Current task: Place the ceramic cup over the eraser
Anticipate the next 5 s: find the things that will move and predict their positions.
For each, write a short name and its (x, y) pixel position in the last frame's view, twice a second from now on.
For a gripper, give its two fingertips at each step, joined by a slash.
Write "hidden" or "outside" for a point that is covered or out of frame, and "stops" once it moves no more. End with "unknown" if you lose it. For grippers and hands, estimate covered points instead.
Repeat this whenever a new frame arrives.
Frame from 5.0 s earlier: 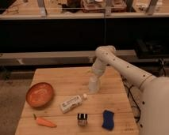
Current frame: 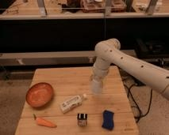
white cup: (97, 87) (96, 88) (95, 90) (94, 91) (94, 93) (93, 94) (92, 96) (91, 97) (90, 99) (90, 100) (88, 99)
robot's right gripper: (96, 83)/(95, 82) (95, 84)/(94, 84) (95, 87)/(94, 86) (94, 90)/(93, 89) (93, 93)/(91, 92) (92, 96)/(90, 95) (90, 99)/(89, 98) (90, 101)/(88, 101) (89, 99)/(88, 99) (88, 96)/(87, 96) (87, 95)/(86, 95)

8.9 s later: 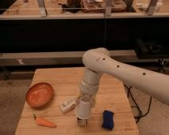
white cup: (84, 108) (86, 109) (85, 109) (85, 110) (84, 111) (83, 113) (83, 113) (83, 112) (82, 109) (79, 107) (78, 108)
robot's right gripper: (84, 105)/(82, 105) (85, 105)/(84, 105) (87, 106)/(83, 105) (84, 105)/(83, 105) (84, 105)/(82, 105) (83, 107)/(81, 107) (82, 110)/(81, 110) (84, 106)/(82, 106) (87, 106)/(82, 106) (77, 103)/(76, 103) (77, 105)/(75, 105)

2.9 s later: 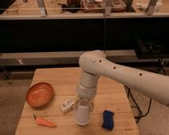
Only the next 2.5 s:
white cup: (83, 113) (84, 113) (83, 109) (80, 107) (78, 107) (78, 108)
robot's right gripper: (82, 109)/(81, 109) (83, 109)/(82, 109) (86, 106)/(83, 106) (79, 103)/(77, 103) (77, 104)/(75, 104) (78, 105)/(76, 105)

